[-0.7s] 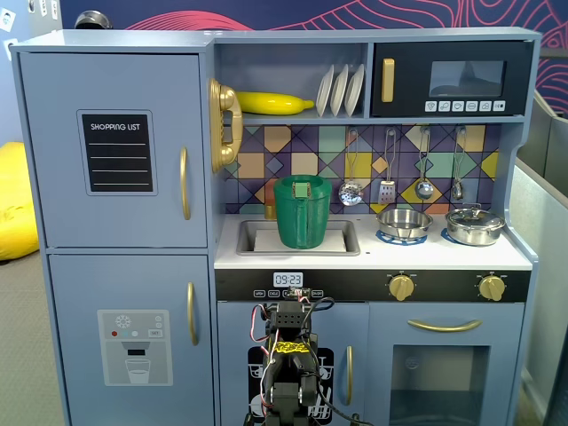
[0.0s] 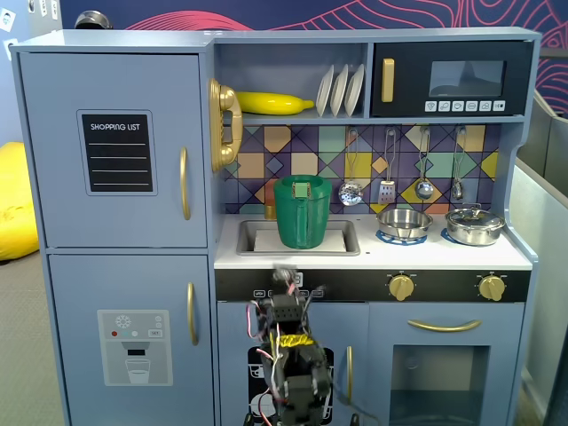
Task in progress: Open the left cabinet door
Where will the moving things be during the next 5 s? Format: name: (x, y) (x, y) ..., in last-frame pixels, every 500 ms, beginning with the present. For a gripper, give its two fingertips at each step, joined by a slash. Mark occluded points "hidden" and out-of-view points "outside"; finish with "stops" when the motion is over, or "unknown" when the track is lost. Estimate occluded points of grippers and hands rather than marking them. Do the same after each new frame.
blue cabinet door with shopping list: (118, 151) (118, 151) (118, 151) (116, 153) (106, 159) (100, 163) (94, 165) (82, 169) (71, 171) stops
gripper: (287, 347)/(287, 347) (217, 225)/(203, 228) (200, 194)/(179, 199) (172, 190)/(151, 197) (138, 197)/(121, 207) (188, 193)/(175, 199) (192, 207)/(192, 208) (135, 239)/(135, 239) (212, 244)/(212, 244) (288, 342)/(288, 342) (298, 376)/(298, 376)

